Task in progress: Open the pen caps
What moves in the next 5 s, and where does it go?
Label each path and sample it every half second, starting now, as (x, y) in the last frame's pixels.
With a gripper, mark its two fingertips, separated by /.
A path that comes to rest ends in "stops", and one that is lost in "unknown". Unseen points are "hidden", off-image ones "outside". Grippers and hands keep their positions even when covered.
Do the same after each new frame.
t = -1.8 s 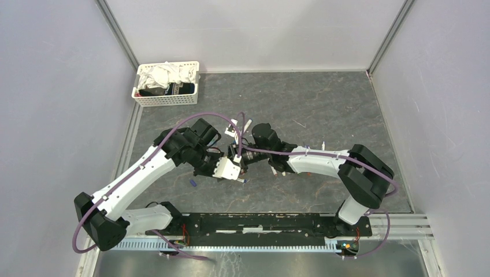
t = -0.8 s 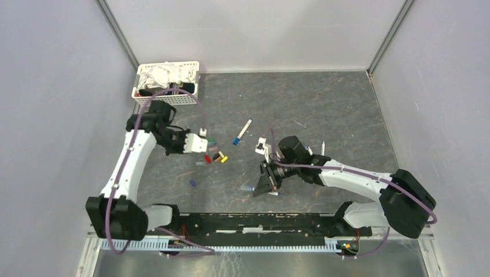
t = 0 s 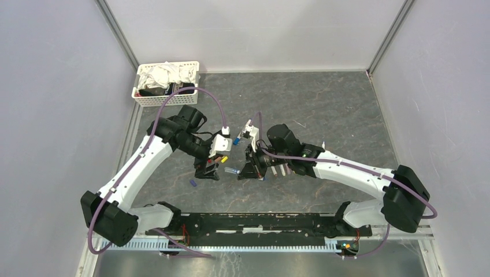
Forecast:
white pen with light blue cap: (245, 174) (242, 170) (238, 168) (234, 169) hidden hidden hidden (234, 174) (235, 172) (237, 170) (236, 168)
robot's left gripper: (223, 157)/(219, 179) (228, 167)/(227, 172) (224, 168)/(223, 170) (220, 165)/(219, 168) (220, 162)/(218, 170) (223, 164)/(222, 167) (222, 166)/(221, 169) (219, 166)/(217, 174) (223, 167)/(222, 171) (221, 166)/(221, 166) (222, 157)/(218, 173)
robot's right gripper: (238, 176)/(238, 176) (231, 172)/(231, 171) (234, 177)/(236, 172) (230, 181)/(230, 180) (230, 177)/(230, 177) (234, 176)/(235, 176) (230, 176)/(232, 172) (230, 177)/(230, 177) (235, 176)/(235, 176) (228, 175)/(230, 172) (228, 177)/(228, 177)

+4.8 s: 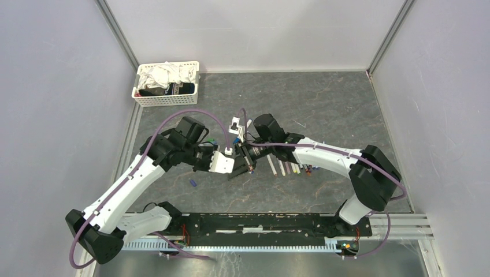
white pen with light blue cap: (237, 168) (234, 167) (232, 166) (232, 166) (231, 167) (230, 169) (229, 172) (239, 181) (261, 197) (253, 188) (237, 175)
robot's left gripper: (220, 165)/(220, 165) (222, 157)/(220, 170) (220, 162)/(220, 165) (221, 161)/(219, 168) (220, 164)/(220, 166) (218, 168)/(218, 170) (217, 169)/(217, 171) (215, 170)/(214, 172) (164, 142)/(164, 142) (215, 160)/(211, 171) (225, 169)/(223, 176)
robot's right gripper: (229, 178)/(229, 178) (225, 173)/(225, 173) (225, 175)/(225, 175) (224, 175)/(224, 175) (224, 175)/(224, 175) (221, 172)/(223, 171) (218, 175)/(219, 174) (217, 175)/(217, 175) (255, 190)/(255, 190) (245, 188)/(245, 188) (227, 175)/(227, 175)

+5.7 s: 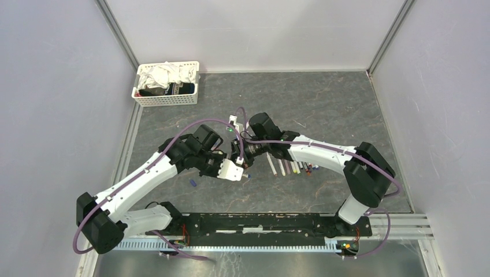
white pen with light blue cap: (234, 172) (233, 170) (248, 175) (250, 176) (239, 173) (234, 172) (236, 173) (233, 171) (229, 169) stops
robot's left gripper: (222, 170)/(221, 172) (222, 167)/(222, 170) (219, 161)/(218, 163) (193, 156)/(193, 156) (217, 152)/(210, 176) (213, 148)/(205, 173) (198, 151)/(197, 176) (216, 158)/(213, 179) (220, 163)/(218, 173) (218, 167)/(217, 169) (218, 167)/(217, 169)
robot's right gripper: (226, 174)/(226, 174) (223, 178)/(223, 178) (228, 175)/(228, 175) (264, 200)/(264, 200) (228, 179)/(228, 179) (224, 178)/(224, 178) (227, 180)/(227, 180) (223, 178)/(223, 178) (219, 177)/(219, 177) stops

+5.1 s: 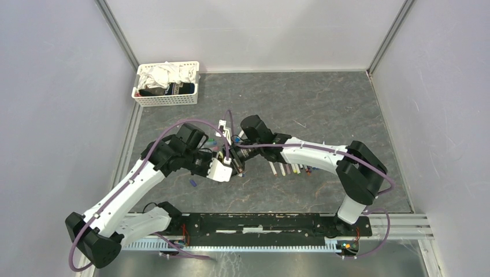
white pen with light blue cap: (227, 171) (228, 170) (231, 163) (257, 177) (248, 176) (240, 176) (238, 176) (236, 176) (235, 174) stops
robot's left gripper: (217, 167)/(217, 169) (217, 168)/(216, 170) (222, 159)/(221, 161) (189, 141)/(189, 143) (206, 165)/(206, 167) (227, 167)/(225, 175) (226, 169)/(226, 171) (222, 167)/(221, 169) (225, 162)/(221, 173) stops
robot's right gripper: (218, 181)/(219, 180) (217, 179)/(217, 179) (222, 170)/(222, 169) (259, 190)/(259, 190) (260, 193)/(261, 192) (230, 183)/(230, 182) (235, 183)/(235, 182) (228, 179)/(229, 177) (228, 178)/(228, 178) (229, 173)/(229, 173) (229, 173)/(229, 173)

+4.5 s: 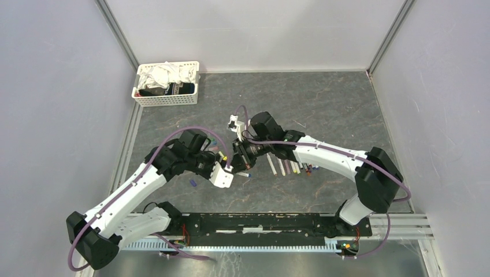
white pen with light blue cap: (234, 172) (234, 171) (234, 169) (233, 170) (232, 171) (231, 171) (246, 181) (264, 192) (252, 183) (236, 171) (245, 177)
robot's left gripper: (224, 164)/(222, 169) (226, 163)/(223, 171) (226, 162)/(224, 167) (225, 163)/(224, 164) (223, 164)/(222, 166) (223, 165)/(222, 166) (220, 161)/(219, 163) (196, 159)/(196, 159) (228, 160)/(222, 176) (226, 165)/(225, 168) (221, 160)/(220, 162)
robot's right gripper: (228, 173)/(228, 173) (229, 173)/(229, 173) (228, 170)/(228, 170) (227, 170)/(228, 170) (221, 174)/(223, 172) (221, 177)/(221, 177) (223, 173)/(223, 173) (262, 201)/(262, 201) (230, 178)/(230, 178) (226, 176)/(226, 176) (228, 174)/(228, 174)

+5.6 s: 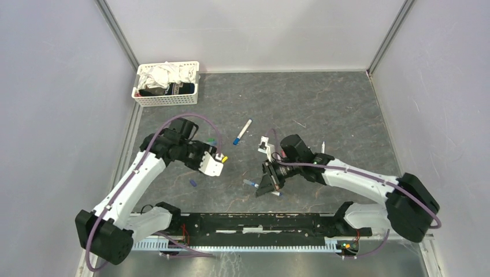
white pen with light blue cap: (262, 187) (243, 177) (240, 176) (240, 176) (241, 173) hidden hidden (234, 174) stops
robot's left gripper: (212, 153)/(208, 164) (229, 163)/(225, 175) (229, 170)/(227, 176) (228, 171)/(227, 172) (231, 167)/(227, 180) (233, 171)/(232, 172) (225, 168)/(225, 170) (223, 170)/(223, 171) (225, 169)/(223, 172) (225, 167)/(221, 177) (223, 164)/(220, 173)
robot's right gripper: (256, 195)/(256, 195) (233, 182)/(233, 182) (232, 180)/(232, 180) (229, 179)/(230, 179) (231, 175)/(231, 175) (234, 176)/(235, 175) (234, 179)/(235, 176) (228, 181)/(229, 181) (224, 182)/(225, 182) stops

